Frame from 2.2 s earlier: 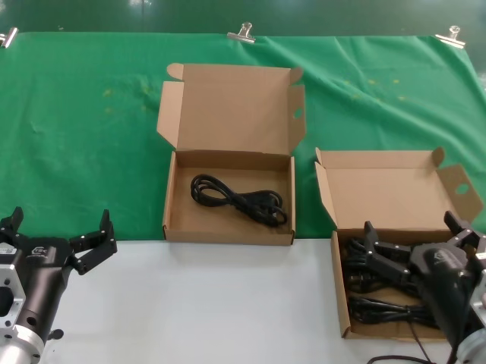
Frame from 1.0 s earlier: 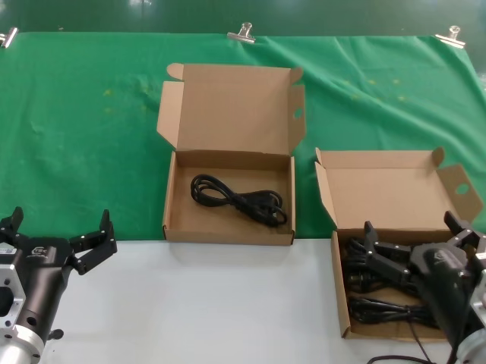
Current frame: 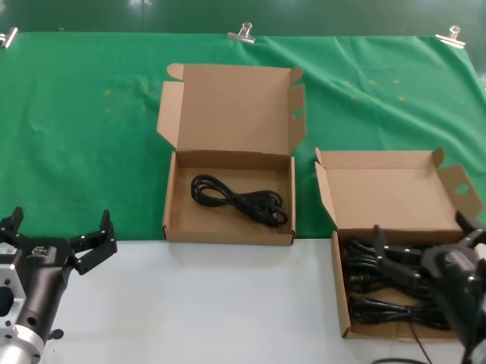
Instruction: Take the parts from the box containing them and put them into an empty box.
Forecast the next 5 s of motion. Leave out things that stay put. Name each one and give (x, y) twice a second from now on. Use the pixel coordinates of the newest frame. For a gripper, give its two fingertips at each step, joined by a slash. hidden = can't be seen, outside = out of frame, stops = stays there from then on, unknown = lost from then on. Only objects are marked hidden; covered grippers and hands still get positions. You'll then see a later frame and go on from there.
black coiled power cable with long zip tie: (408, 311) (408, 311) (408, 311) (408, 311) (408, 311) (408, 311) (408, 311) (407, 313) (426, 325) (448, 324) (432, 290)
open cardboard box: (402, 246) (402, 246) (402, 246) (402, 246) (402, 246) (402, 246) (402, 246) (403, 247) (426, 253) (456, 256) (460, 257)
black coiled power cable: (400, 254) (400, 254) (400, 254) (400, 254) (400, 254) (400, 254) (400, 254) (401, 254) (424, 261) (453, 264) (460, 264)
black coiled power cable: (398, 278) (398, 278) (398, 278) (398, 278) (398, 278) (398, 278) (398, 278) (398, 279) (421, 285) (447, 288) (449, 285)
robot's right gripper: (382, 227)/(461, 212) (384, 271)/(452, 224) (410, 299)/(448, 231) (428, 308)/(453, 235) (439, 316)/(460, 242) (447, 318)/(465, 244) (444, 317)/(460, 248) (431, 314)/(440, 262) (440, 348)/(439, 322) (471, 342)/(471, 328) (454, 299)/(456, 288)

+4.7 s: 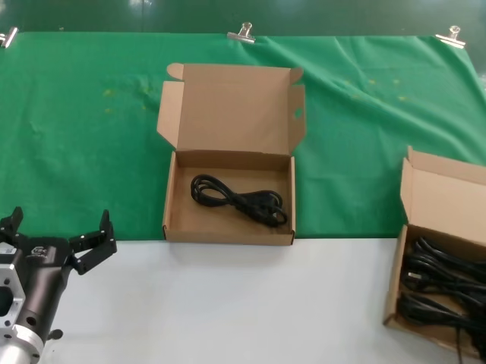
black coiled power cable with long zip tie: (454, 318) (418, 271) (336, 240) (281, 215) (265, 198) (249, 180) (245, 171) (251, 174) stops
robot's right gripper: (470, 326)/(470, 314) (437, 281)/(439, 270) (351, 240)/(355, 228) (287, 218)/(289, 206) (277, 192)/(278, 181) (265, 185)/(266, 175) (260, 178)/(261, 165) (260, 187)/(262, 159) (279, 184)/(294, 133) (273, 197)/(302, 131) (272, 201)/(320, 138)

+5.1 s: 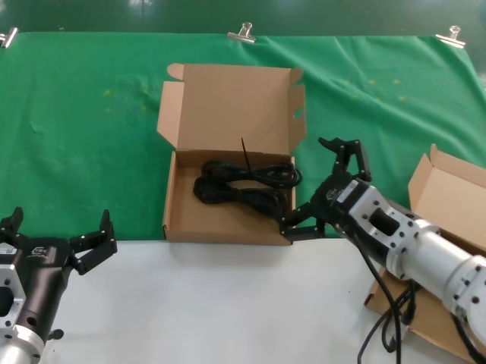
robot's right gripper: (274, 201)/(325, 140) (294, 202)/(358, 154) (329, 209)/(402, 178) (371, 225)/(449, 211) (375, 226)/(453, 215) stops

